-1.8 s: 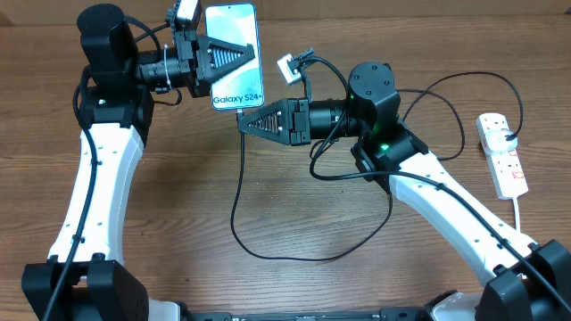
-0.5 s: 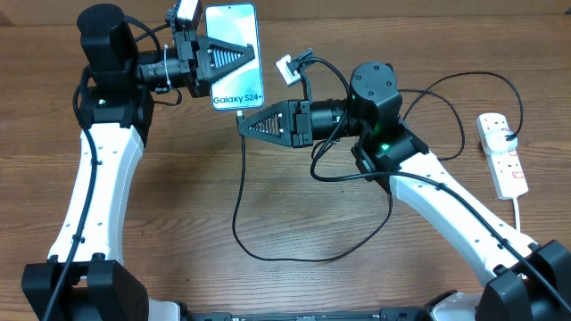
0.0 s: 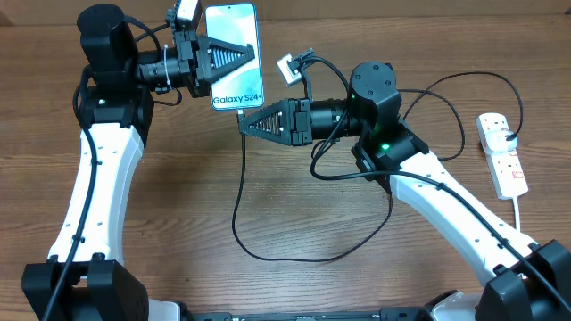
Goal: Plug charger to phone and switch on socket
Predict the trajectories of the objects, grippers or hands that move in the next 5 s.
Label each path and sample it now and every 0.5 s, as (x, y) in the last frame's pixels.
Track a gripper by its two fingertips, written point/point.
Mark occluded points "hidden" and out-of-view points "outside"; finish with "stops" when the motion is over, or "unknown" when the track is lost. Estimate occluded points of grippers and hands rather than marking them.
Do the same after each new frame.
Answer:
Galaxy S24+ smartphone: (235, 57) (235, 57) (235, 57) (235, 56) (237, 57) (238, 58) (239, 61) (243, 66) (248, 71) stops
black charging cable plug: (241, 120) (241, 120) (241, 120) (241, 120) (241, 120) (243, 121) (254, 122) (256, 130) (250, 139) (254, 133) (256, 132)
robot's left gripper: (251, 57)/(251, 56) (251, 57)/(251, 56) (251, 57)/(251, 56) (251, 57)/(251, 56) (254, 57)/(254, 57) (255, 58)/(255, 58) (255, 62)/(255, 62) (258, 66)/(258, 65) (262, 69)/(262, 69) stops
robot's right gripper: (243, 125)/(243, 125) (243, 125)/(243, 125) (243, 126)/(243, 126) (243, 125)/(243, 125) (243, 126)/(243, 126) (244, 126)/(244, 126) (248, 128)/(248, 128) (261, 139)/(261, 139) (251, 148)/(251, 148) (256, 138)/(256, 138) (258, 142)/(258, 142)

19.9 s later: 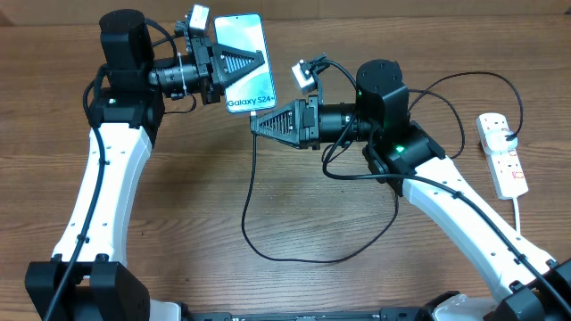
Galaxy S24+ smartphone: (244, 63) (244, 63) (244, 61) (245, 62) (245, 72) (244, 85) (244, 98) (215, 138) (213, 163) (225, 170) (229, 146)
black charging cable plug: (253, 122) (253, 121) (253, 119) (252, 122) (248, 127) (242, 132) (237, 136) (236, 136) (236, 136) (243, 136) (247, 136)
robot's left gripper: (260, 62)/(260, 62) (260, 61)/(260, 61) (259, 59)/(259, 59) (261, 63)/(261, 62) (263, 67)/(263, 67) (272, 75)/(272, 75) (260, 93)/(260, 93) (209, 138)/(209, 138) (213, 168)/(213, 168) (231, 178)/(232, 178) (239, 155)/(239, 155)
robot's right gripper: (255, 126)/(255, 126) (255, 124)/(255, 124) (255, 120)/(255, 120) (253, 124)/(253, 124) (251, 127)/(252, 127) (270, 99)/(276, 107) (284, 152)/(308, 164) (313, 146)/(350, 155) stops

